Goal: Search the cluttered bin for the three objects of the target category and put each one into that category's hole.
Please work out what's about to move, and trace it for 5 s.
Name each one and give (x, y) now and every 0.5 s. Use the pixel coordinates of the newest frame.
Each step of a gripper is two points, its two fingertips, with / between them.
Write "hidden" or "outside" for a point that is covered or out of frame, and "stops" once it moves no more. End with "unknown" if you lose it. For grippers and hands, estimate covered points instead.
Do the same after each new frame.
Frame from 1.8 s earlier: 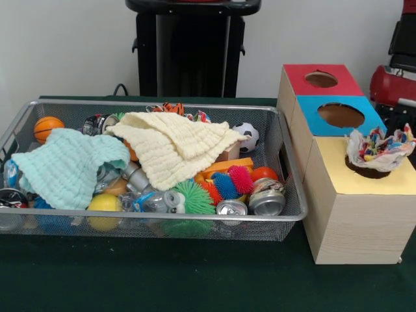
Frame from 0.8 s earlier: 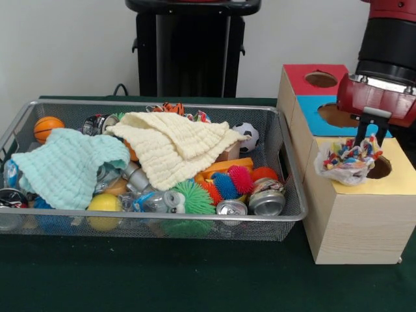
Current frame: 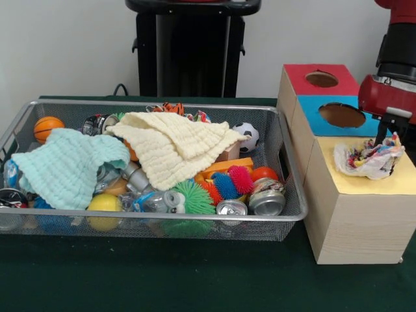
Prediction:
crumpled colorful plastic wrapper: (369, 159) (359, 155) (359, 155) (360, 157) (361, 161) stops
gripper: (380, 162)/(378, 162) (383, 164)/(356, 156) (383, 164)/(356, 156) (388, 161)/(360, 154) (399, 155)/(368, 148) (415, 150)/(382, 145) (414, 146)/(381, 142) (405, 146)/(373, 142) (394, 149)/(363, 146) stops

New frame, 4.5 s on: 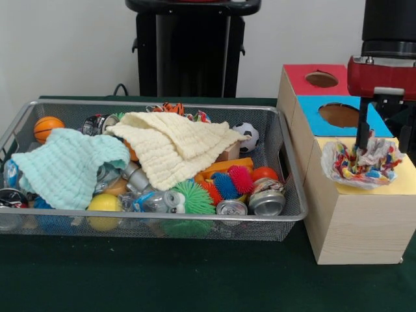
crumpled colorful plastic wrapper: (361, 162) (362, 162) (372, 157) (378, 156) (380, 156) (376, 155) (362, 157) (355, 159) stops
gripper: (395, 149)/(364, 146) (406, 149)/(376, 147) outside/(388, 153) outside/(391, 159) (412, 161)/(383, 159) (395, 146)/(366, 144) (375, 123)/(344, 121) (383, 115)/(351, 114) (374, 116)/(343, 115) (338, 119)/(308, 116) (332, 125)/(302, 122)

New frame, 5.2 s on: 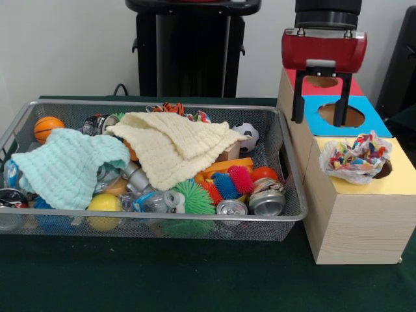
crumpled colorful plastic wrapper: (356, 159) (356, 159) (359, 157) (362, 156) (365, 156) (365, 156) (367, 156) (375, 159) (380, 161) (382, 161) (377, 160)
gripper: (330, 124)/(300, 121) (344, 142)/(314, 139) (343, 157)/(315, 154) (345, 167)/(318, 164) (344, 173)/(318, 168) (345, 173)/(319, 168) (349, 165)/(322, 161) (366, 152)/(336, 148) (377, 147)/(347, 145) (383, 148)/(352, 146) (372, 139)/(341, 137)

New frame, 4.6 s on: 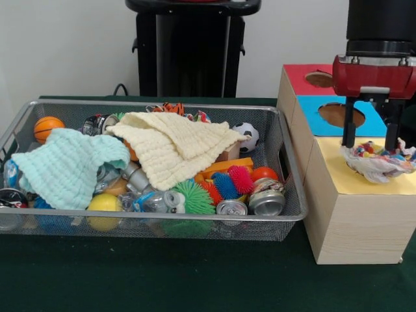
crumpled colorful plastic wrapper: (380, 161) (376, 159) (373, 159) (373, 159) (366, 162) (363, 164) stops
gripper: (381, 147)/(350, 145) (370, 136)/(338, 134) (370, 142)/(340, 139) (373, 149)/(344, 146) (367, 151)/(338, 148) (355, 164)/(327, 160) (348, 162)/(320, 157) (352, 162)/(324, 159) (367, 135)/(337, 132) (387, 96)/(357, 94) (392, 70)/(359, 69)

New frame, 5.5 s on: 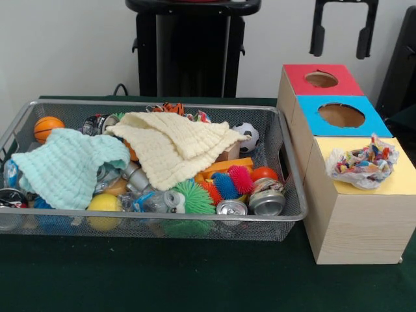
gripper: (350, 55)/(317, 53) (345, 60)/(309, 57) (372, 97)/(330, 94) (381, 141)/(335, 136) (363, 177)/(318, 170) (359, 192)/(318, 184) (384, 194)/(344, 187) (406, 194)/(368, 188) (408, 191)/(369, 185) (406, 180)/(367, 174) (398, 169)/(360, 163)

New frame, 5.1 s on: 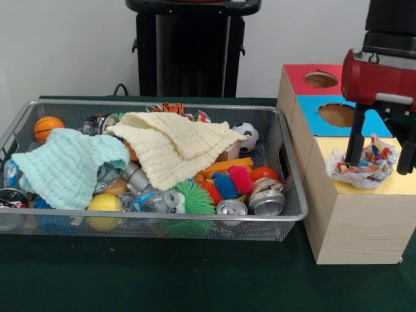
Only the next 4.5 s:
gripper: (392, 168)/(355, 162) (386, 170)/(349, 164) (392, 183)/(356, 177) (395, 193)/(360, 188) (395, 188)/(362, 183) (383, 184)/(352, 179) (382, 184)/(351, 179) (392, 180)/(361, 175) (403, 176)/(373, 171) (403, 175)/(372, 170)

